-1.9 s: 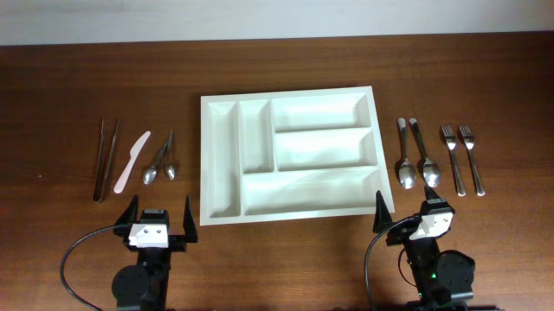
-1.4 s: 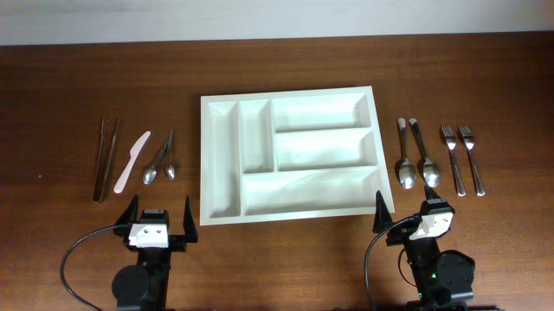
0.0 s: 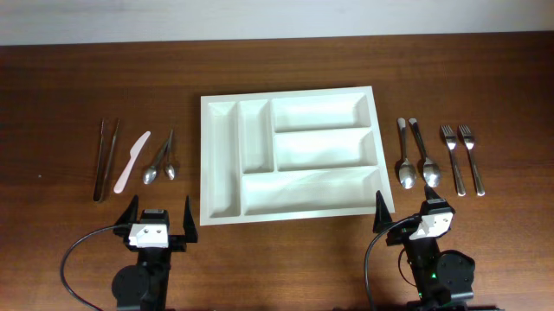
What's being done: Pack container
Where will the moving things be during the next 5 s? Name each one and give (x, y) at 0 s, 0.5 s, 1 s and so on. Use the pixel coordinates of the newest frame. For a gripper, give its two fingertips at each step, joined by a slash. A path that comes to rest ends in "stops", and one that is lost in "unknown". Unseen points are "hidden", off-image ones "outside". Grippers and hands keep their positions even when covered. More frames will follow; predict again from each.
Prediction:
small metal teaspoon: (171, 158) (171, 158) (171, 158) (171, 158) (171, 158) (171, 158) (171, 158) (171, 158) (171, 158) (171, 154) (174, 126)
robot's left gripper: (138, 197)/(186, 197) (145, 191)/(193, 196) (105, 109)/(161, 121) (120, 96)/(170, 110) (161, 145)/(181, 145) (166, 148)/(185, 147) (162, 160)/(180, 159) (162, 169)/(179, 168) (168, 171)/(175, 170) (168, 170)/(175, 169) (164, 142)/(171, 141)

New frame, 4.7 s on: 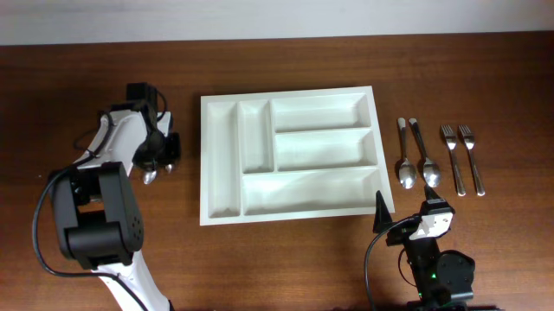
small metal teaspoon: (171, 151) (177, 110) (254, 114) (269, 135) (267, 130) (263, 135) (257, 139) stops
robot's left gripper: (166, 163)/(173, 162) (172, 125)/(179, 125) (246, 128)/(254, 128) (263, 147)/(270, 147) (260, 143)/(267, 142) (255, 142)/(268, 140) (193, 134)/(209, 132) (130, 124)/(148, 125) (134, 154)/(150, 154) (146, 158)/(161, 161) (153, 156)/(167, 159)

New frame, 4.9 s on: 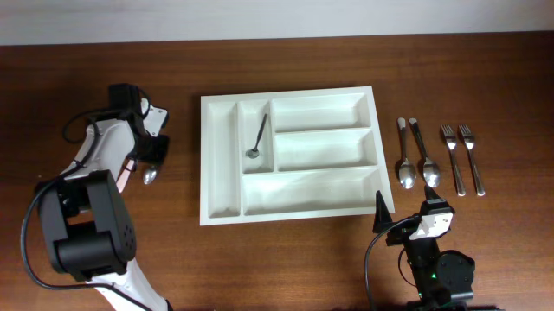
small metal teaspoon: (156, 164) (156, 164) (156, 164) (156, 163) (156, 146) (188, 135) (239, 142) (256, 149) stops
robot's left gripper: (150, 154)/(163, 157) (157, 159)/(170, 162) (156, 161)/(167, 164) (161, 162)/(163, 163) (150, 148)/(152, 148) (191, 132)/(193, 133) (240, 135)/(242, 135) (245, 149)/(261, 147) (198, 119)/(221, 125) (113, 114)/(142, 121) (93, 118)/(122, 122)

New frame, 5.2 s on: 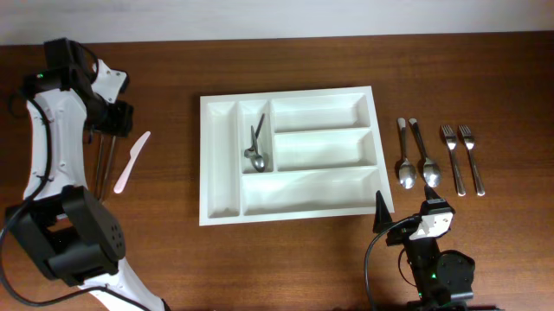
pink plastic knife: (132, 162) (132, 162) (132, 162) (133, 162) (142, 159) (177, 143) (211, 127) (226, 143) (228, 153) stops
robot's left gripper: (105, 121)/(131, 126) (129, 159)/(150, 162) (127, 162)/(148, 166) (128, 160)/(145, 164) (136, 163)/(140, 164) (138, 145)/(139, 145) (208, 122)/(211, 123) (214, 124)/(223, 123) (177, 128)/(197, 131) (99, 135)/(122, 136) (100, 131)/(110, 132)

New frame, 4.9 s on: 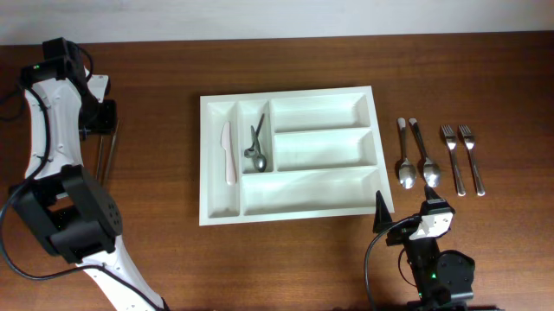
metal tongs: (105, 162) (105, 162) (105, 162) (105, 162) (105, 162) (103, 160) (143, 154) (246, 141) (313, 158) (308, 177) (302, 189)
robot's left gripper: (98, 132)/(110, 132) (116, 150)/(125, 151) (112, 147)/(129, 148) (102, 149)/(119, 149) (107, 148)/(117, 148) (117, 157)/(119, 157) (123, 113)/(123, 113) (264, 112)/(264, 112) (326, 157)/(326, 157) (314, 184)/(314, 184) (310, 197)/(313, 203)

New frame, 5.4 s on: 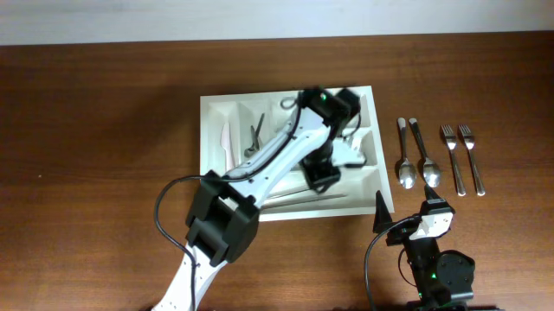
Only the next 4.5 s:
robot's left gripper: (314, 183)/(320, 197) (173, 59)/(219, 65) (124, 66)/(171, 62) stops
robot's right gripper: (379, 193)/(424, 186) (379, 193)/(424, 186) (379, 193)/(424, 186) (385, 187)/(429, 184) (440, 153)/(504, 153) (402, 145)/(452, 136) (431, 132)/(468, 136) (417, 138)/(448, 137) (413, 138)/(441, 135) (415, 152)/(436, 150)

